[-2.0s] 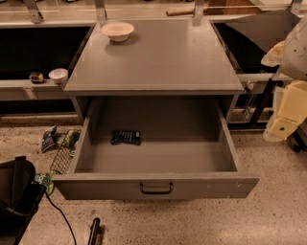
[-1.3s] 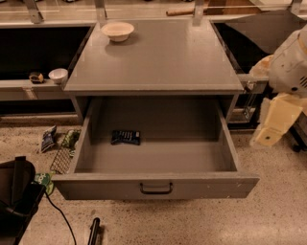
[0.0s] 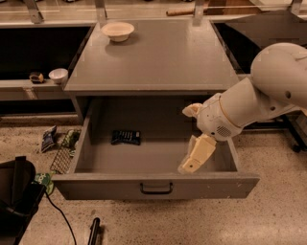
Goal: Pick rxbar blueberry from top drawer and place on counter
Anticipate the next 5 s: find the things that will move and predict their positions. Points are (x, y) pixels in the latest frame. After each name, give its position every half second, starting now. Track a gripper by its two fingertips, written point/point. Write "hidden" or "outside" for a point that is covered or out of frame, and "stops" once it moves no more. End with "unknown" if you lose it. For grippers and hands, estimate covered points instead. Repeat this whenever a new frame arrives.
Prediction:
robot gripper: (182, 171)/(183, 111) (172, 171)/(175, 117) (162, 169)/(168, 121) (151, 163)/(160, 119) (143, 159)/(153, 117) (137, 156)/(147, 115) (128, 153)/(138, 114) (120, 153)/(131, 115) (116, 154)/(129, 117) (117, 156)/(130, 121) (117, 153)/(130, 124)

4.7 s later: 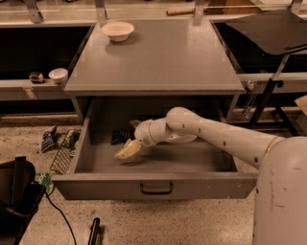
dark blue rxbar: (126, 137) (126, 137) (125, 138) (124, 140) (129, 134) (137, 124) (146, 115) (147, 110) (150, 94) (151, 83) (150, 81)
gray drawer with black handle: (156, 148) (156, 148) (155, 151) (156, 154) stops
robot gripper: (117, 157)/(130, 122) (117, 150)/(129, 124) (119, 142)/(125, 129) (119, 144)/(123, 132) (124, 138)/(128, 126) (131, 130)/(136, 116) (140, 122)/(144, 107) (140, 117)/(145, 102) (143, 102)/(147, 86) (144, 91)/(147, 74) (142, 90)/(145, 73)

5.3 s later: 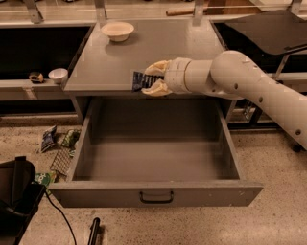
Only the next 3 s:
dark blue rxbar: (150, 81) (151, 72) (155, 56) (153, 52) (148, 51) (146, 49) (149, 60)
robot gripper: (142, 90)/(145, 73) (145, 80)/(147, 63) (149, 65)/(152, 48) (147, 61)/(151, 44) (141, 59)/(146, 43) (139, 58)/(147, 33) (137, 70)/(154, 22)

